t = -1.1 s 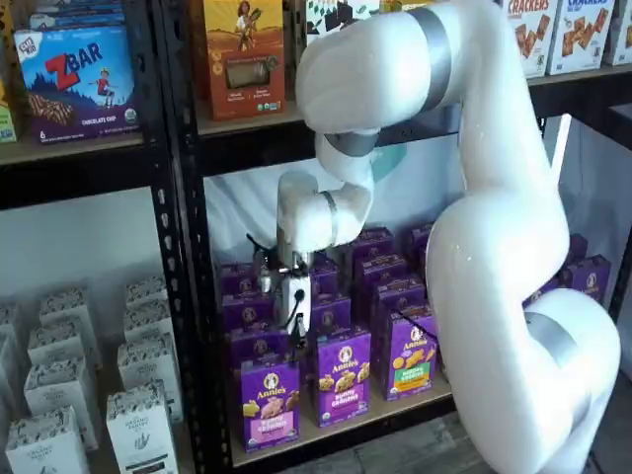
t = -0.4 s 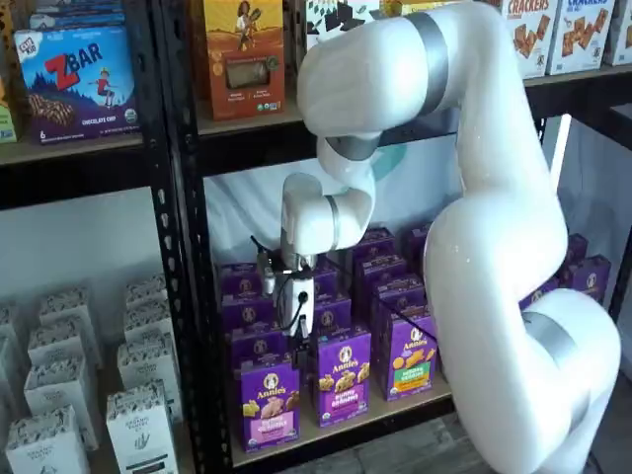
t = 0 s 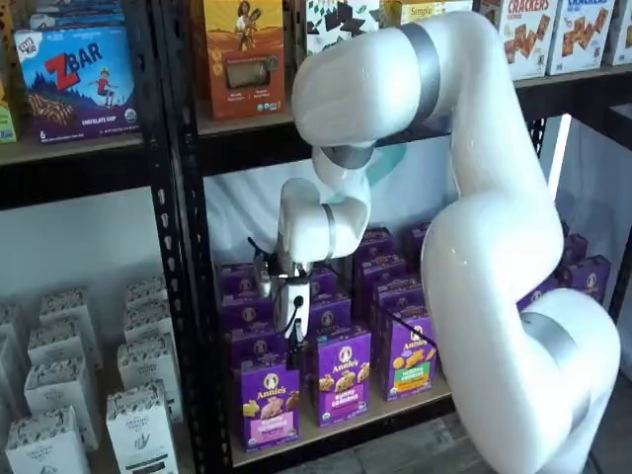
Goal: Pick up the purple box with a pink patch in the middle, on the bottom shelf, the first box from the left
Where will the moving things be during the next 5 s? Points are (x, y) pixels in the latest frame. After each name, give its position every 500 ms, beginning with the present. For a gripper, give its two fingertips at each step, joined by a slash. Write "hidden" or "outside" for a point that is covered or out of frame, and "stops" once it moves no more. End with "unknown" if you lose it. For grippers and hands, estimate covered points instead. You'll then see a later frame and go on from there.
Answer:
white robot gripper with black fingers: (294, 369)/(287, 351) (292, 373)/(285, 354) (291, 377)/(284, 358) (291, 382)/(283, 363) (290, 387)/(282, 368) (288, 391)/(281, 371) (287, 395)/(280, 375) (286, 395)/(281, 380) (285, 394)/(281, 382) (287, 393)/(283, 381) (294, 395)/(290, 383)

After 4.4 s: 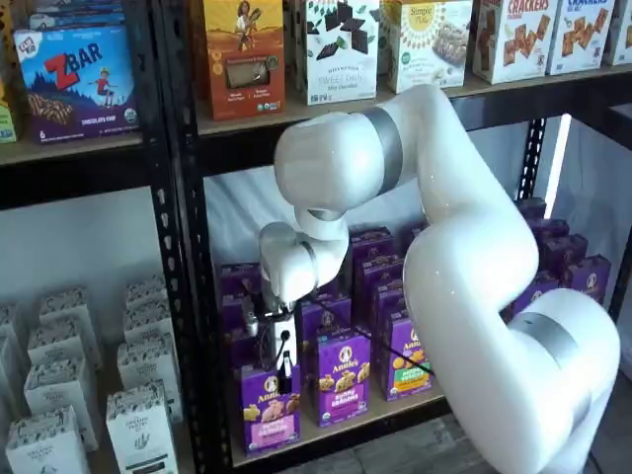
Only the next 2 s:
purple Annie's box with pink patch: (271, 408) (278, 410) (285, 413) (297, 400) (308, 388)
white robot gripper with black fingers: (285, 393)/(281, 381) (293, 395)/(289, 383) (300, 396)/(296, 384) (313, 382)/(309, 371) (326, 368)/(322, 357)

